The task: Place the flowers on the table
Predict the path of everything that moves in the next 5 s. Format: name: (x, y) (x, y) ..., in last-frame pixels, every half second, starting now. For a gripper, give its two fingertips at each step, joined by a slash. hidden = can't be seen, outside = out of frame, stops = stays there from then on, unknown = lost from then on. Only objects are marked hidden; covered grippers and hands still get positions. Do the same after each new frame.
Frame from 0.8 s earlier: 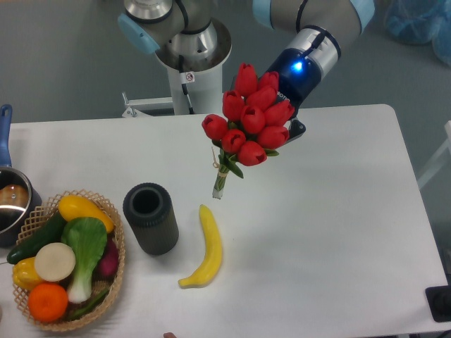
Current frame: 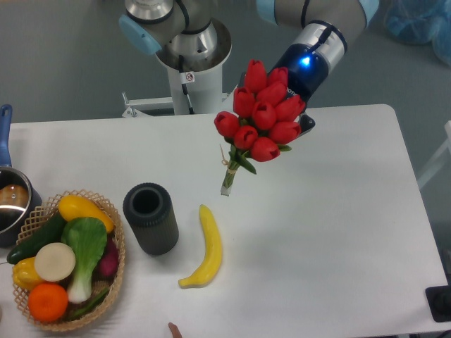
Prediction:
red tulip bouquet: (259, 121) (267, 136) (281, 146) (302, 150) (304, 163) (304, 183) (309, 193) (302, 201) (288, 211) stops
gripper: (253, 154)/(234, 140) (260, 162)/(241, 150) (282, 170)/(262, 162) (317, 151)/(298, 148) (311, 162)/(293, 160) (308, 180)/(291, 178) (311, 189)/(294, 189) (304, 198)/(287, 197) (299, 207)/(276, 205) (315, 207)/(278, 202) (356, 195)/(316, 187)

